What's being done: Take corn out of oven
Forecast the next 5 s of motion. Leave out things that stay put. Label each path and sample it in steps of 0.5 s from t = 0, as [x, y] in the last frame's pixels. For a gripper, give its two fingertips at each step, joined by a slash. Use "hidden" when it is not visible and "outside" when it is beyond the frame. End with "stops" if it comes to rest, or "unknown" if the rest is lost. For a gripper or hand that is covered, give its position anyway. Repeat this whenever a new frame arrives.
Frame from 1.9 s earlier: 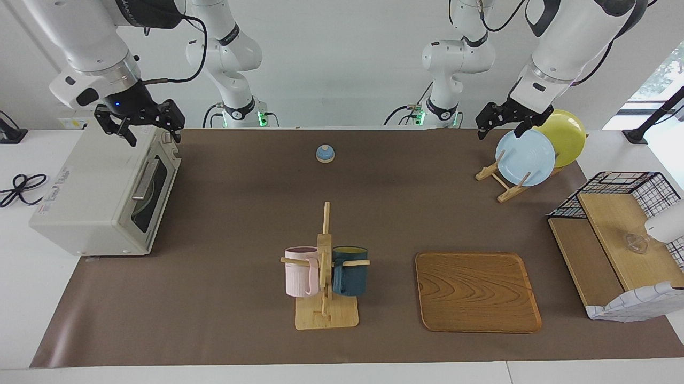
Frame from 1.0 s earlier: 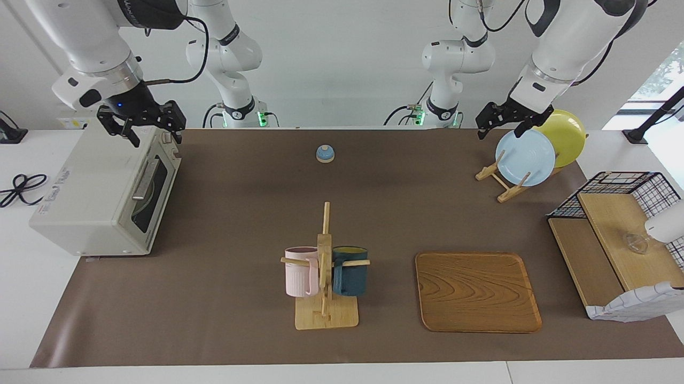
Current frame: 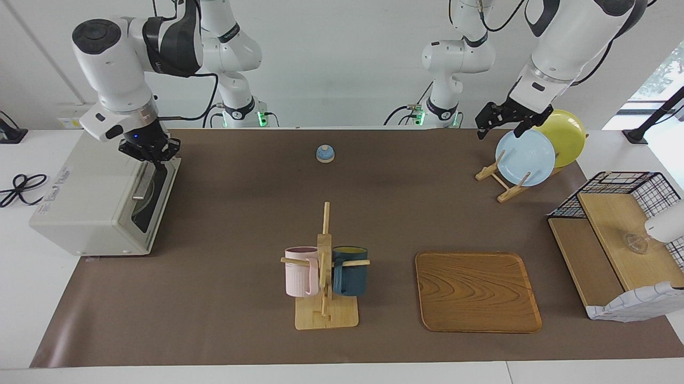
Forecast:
oven door with glass window: [151, 198] [151, 198] [151, 198] [151, 198] [152, 197] [161, 199] [176, 203] [187, 209] stops
pale green plate: hidden hidden hidden hidden hidden [136, 193] [140, 194] [147, 197] stops
yellow corn cob: hidden hidden hidden hidden hidden [138, 190] [145, 190] [156, 192] stops
robot's right gripper: [159, 168]/[159, 168] [149, 173]/[150, 173] [149, 174]/[149, 174] [145, 173]/[146, 173] [148, 174]/[148, 174] [168, 178]/[168, 178] [200, 199]/[200, 199] [216, 216]/[217, 216] [218, 219]/[219, 219] [214, 208]/[220, 208] [172, 192]/[195, 190]

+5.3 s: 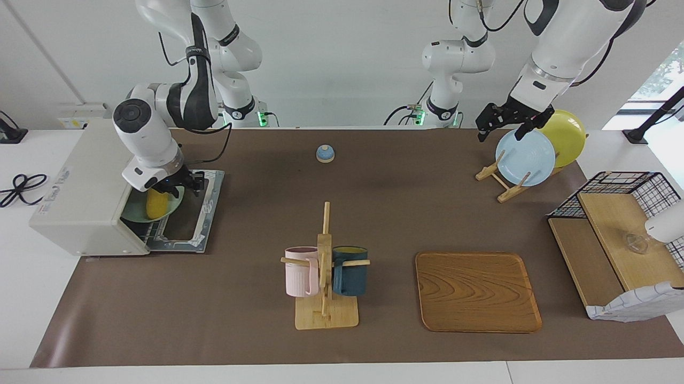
pale green plate: [152, 197] [152, 197] [150, 201] [155, 205] [222, 198] [287, 198] [329, 199] [340, 201] stops
yellow corn cob: [157, 193] [157, 193] [155, 196] [161, 199] [215, 198] [280, 198] [327, 198] [341, 197] stops
robot's left gripper: [485, 138]/[519, 136] [484, 138]/[519, 136] [485, 139]/[519, 137] [485, 139]/[520, 137] [486, 140]/[520, 138] [486, 140]/[520, 138] [486, 140]/[520, 139] [486, 141]/[520, 139] [471, 144]/[505, 143] [384, 157]/[416, 159] [337, 187]/[365, 187]
robot's right gripper: [176, 194]/[196, 193] [178, 197]/[194, 196] [178, 196]/[183, 195] [190, 196]/[191, 196] [253, 185]/[254, 185] [324, 187]/[325, 187] [362, 191]/[363, 191] [358, 192]/[375, 193] [307, 186]/[324, 187] [251, 201]/[252, 201] [233, 208]/[233, 208]

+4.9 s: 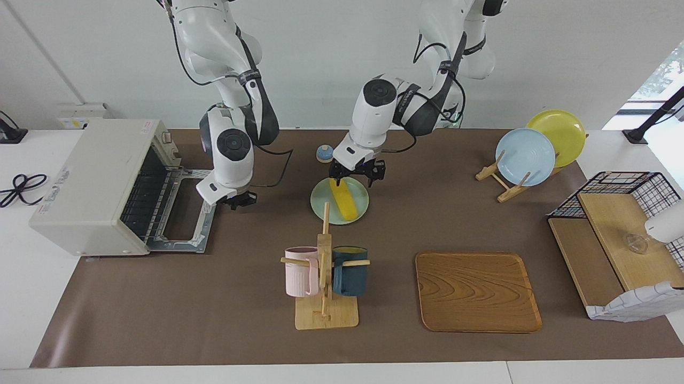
oven door with glass window: [188, 210] [188, 210] [188, 210] [188, 210] [182, 206] [160, 198] [151, 198] stops
yellow corn cob: [343, 197] [343, 197] [343, 197] [342, 197] [349, 198] [385, 210] [454, 249] [460, 269] [457, 274] [460, 278] [456, 283]
robot's left gripper: [339, 183]/[368, 184] [329, 200]/[357, 197] [329, 206]/[356, 202] [332, 207]/[354, 203] [339, 209]/[353, 206] [399, 224]/[415, 220] [451, 261]/[467, 258] [459, 282]/[474, 279] [454, 286]/[470, 284] [457, 291]/[474, 289] [452, 289]/[483, 286]
robot's right gripper: [233, 208]/[233, 208] [223, 211]/[224, 211] [219, 213]/[219, 213] [216, 213]/[217, 213] [198, 197]/[198, 197] [154, 180]/[154, 180] [153, 165]/[155, 165] [144, 136]/[166, 132] [142, 138]/[183, 133] [144, 143]/[184, 138] [147, 144]/[187, 140]

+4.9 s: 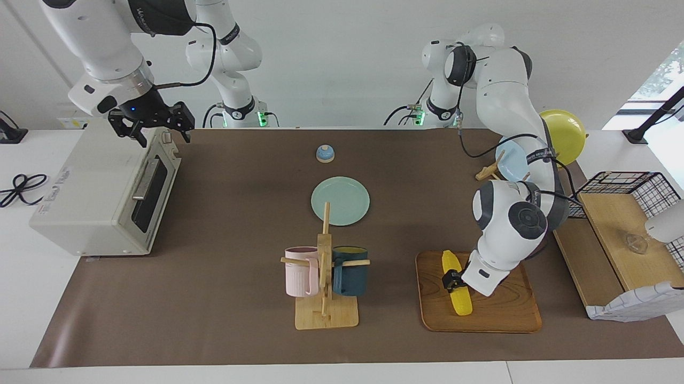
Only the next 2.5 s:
robot's left gripper: [453, 290]/[479, 288] [467, 267]/[500, 264] [488, 206]/[522, 202] [492, 145]/[525, 141] [487, 130]/[520, 125] [503, 130]/[536, 125]
robot's right gripper: [146, 144]/[186, 140] [145, 143]/[185, 139] [142, 144]/[182, 140] [137, 143]/[179, 139] [131, 142]/[172, 140] [130, 144]/[171, 141]

